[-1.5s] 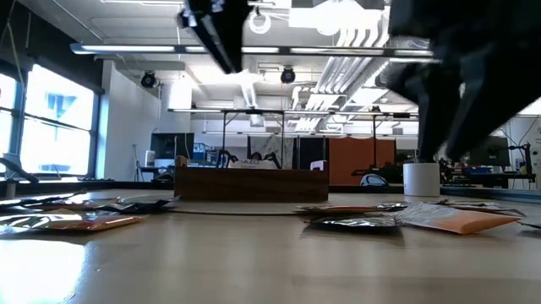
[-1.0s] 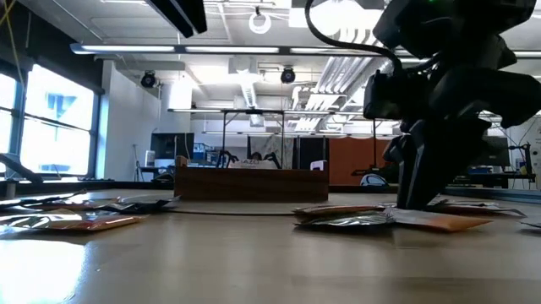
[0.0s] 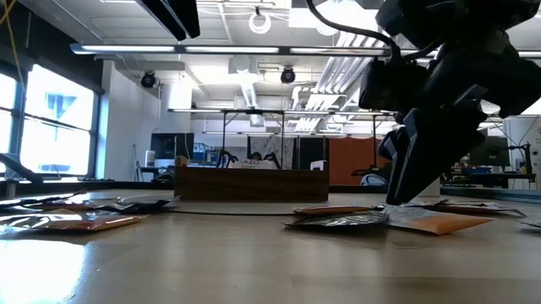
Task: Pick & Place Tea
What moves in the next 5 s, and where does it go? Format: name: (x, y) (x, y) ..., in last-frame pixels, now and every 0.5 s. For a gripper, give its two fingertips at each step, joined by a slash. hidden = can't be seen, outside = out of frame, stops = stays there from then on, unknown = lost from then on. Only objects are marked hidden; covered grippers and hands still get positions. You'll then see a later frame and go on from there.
orange and white tea packet: (431, 220) (427, 213) (423, 205) (418, 198) (345, 167) (272, 135) (259, 158) (256, 162) (255, 172) stops
silver foil tea packet: (337, 220) (326, 220) (314, 220) (303, 220) (304, 223) stops
red-orange foil tea packet: (338, 210) (329, 209) (319, 207) (309, 206) (308, 208) stops
robot's left gripper: (186, 39)/(198, 36) (186, 39)/(199, 36) (184, 40)/(197, 36) (185, 39)/(197, 36) (187, 38)/(199, 36) (187, 38)/(199, 36) (187, 39)/(198, 36) (188, 39)/(201, 35) (190, 38)/(203, 34) (194, 47)/(208, 43) (199, 45)/(214, 40)
robot's right gripper: (400, 201)/(391, 205) (396, 209)/(387, 211) (397, 223)/(393, 223) (392, 174)/(392, 175) (300, 92)/(300, 92) (269, 113)/(269, 112) (271, 145)/(271, 145) (266, 140)/(266, 140) (260, 126)/(261, 124) (370, 93)/(360, 96) (452, 162)/(448, 163)

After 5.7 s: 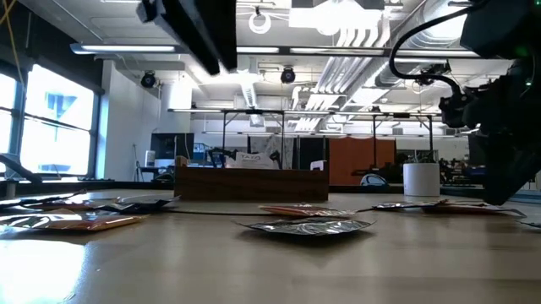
orange and white tea packet: (472, 209) (472, 209) (462, 195) (446, 171) (430, 147) (339, 102) (279, 107) (255, 159) (252, 168) stops
robot's left gripper: (220, 75)/(236, 70) (253, 71)/(266, 63) (247, 73)/(259, 67) (245, 74)/(257, 68) (239, 74)/(251, 70) (169, 70)/(182, 69) (152, 68)/(166, 71) stops
robot's right gripper: (489, 203)/(495, 204) (480, 200)/(490, 202) (485, 217)/(496, 217) (480, 215)/(481, 215) (438, 149)/(438, 149) (351, 94)/(351, 94) (287, 97)/(287, 97) (257, 137)/(257, 137) (242, 153)/(241, 150) (253, 149)/(248, 135) (257, 115)/(254, 99)

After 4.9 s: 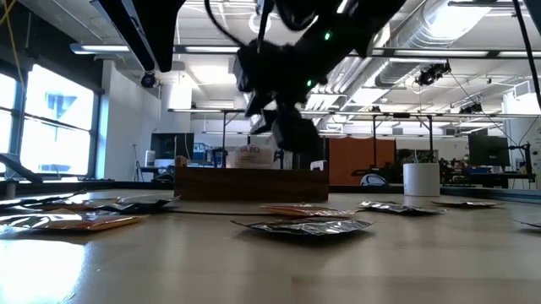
dark foil tea packet: (41, 201) (41, 201) (41, 201) (41, 201) (41, 201) (41, 201) (44, 201) (48, 202) (66, 190) (135, 135) (193, 118)
robot's left gripper: (154, 70)/(169, 71) (114, 34)/(121, 28) (56, 13)/(64, 3) (63, 124)/(69, 112) (62, 177)/(69, 171) (67, 176)/(74, 169) (83, 181)/(88, 177) (72, 213)/(74, 213) (85, 207)/(86, 207) (172, 126)/(172, 126) (201, 122)/(201, 122)
robot's right gripper: (252, 130)/(248, 114) (313, 64)/(309, 62) (385, 38)/(369, 49) (424, 40)/(398, 52) (352, 102)/(336, 107) (346, 119)/(333, 123) (347, 110)/(334, 117) stops

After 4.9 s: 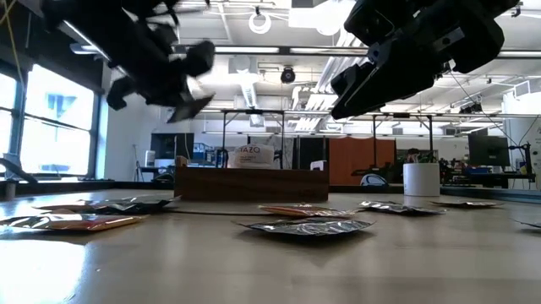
dark foil tea packet: (190, 109) (204, 147) (214, 149) (216, 153) (216, 162) (214, 162) (212, 161) (211, 160) stops
robot's left gripper: (198, 111)/(198, 111) (215, 148)/(215, 148) (219, 147)/(219, 147) (221, 152)/(221, 152) (223, 163)/(223, 163) (224, 165)/(224, 165) (217, 163)/(230, 160) (231, 136)/(244, 134) (233, 121)/(246, 120) (208, 148)/(221, 150) (207, 151)/(219, 155)

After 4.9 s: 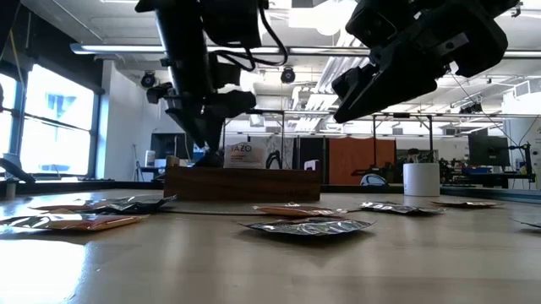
dark foil tea packet: (209, 165) (206, 157) (205, 148) (199, 145) (191, 153) (192, 160) (200, 172) stops
robot's left gripper: (206, 147)/(218, 150) (209, 161)/(210, 161) (205, 131)/(205, 131) (207, 129)/(207, 129) (188, 130)/(188, 130) (202, 140)/(205, 140) (205, 153)/(221, 151) (211, 102)/(225, 103) (212, 34)/(223, 33) (161, 60)/(169, 61) (169, 126)/(177, 125)
robot's right gripper: (350, 114)/(336, 120) (344, 117)/(332, 122) (336, 121)/(328, 125) (336, 121)/(328, 125) (337, 121)/(328, 125) (337, 121)/(328, 125) (340, 120)/(330, 124) (337, 125)/(329, 129) (337, 135)/(332, 138) (397, 170)/(390, 171) (482, 192)/(469, 193)

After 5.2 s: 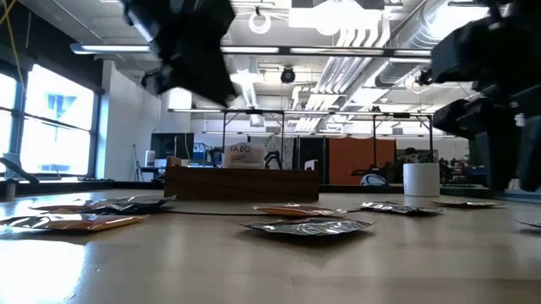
dark foil tea packet: (537, 225) (537, 225) (537, 225) (516, 217) (406, 173) (296, 129) (232, 124) (200, 146) (191, 162) stops
robot's left gripper: (236, 105)/(244, 95) (265, 100)/(274, 86) (263, 101)/(272, 88) (261, 104)/(270, 91) (264, 101)/(273, 88) outside outside outside outside outside outside
robot's right gripper: (525, 191)/(497, 191) (523, 183)/(483, 183) outside/(503, 231) (533, 267)/(529, 266) (424, 164)/(423, 163) (308, 98)/(308, 98) (200, 99)/(200, 99) (207, 124)/(207, 124) (197, 140)/(202, 140) (191, 121)/(203, 119) (244, 30)/(248, 26)

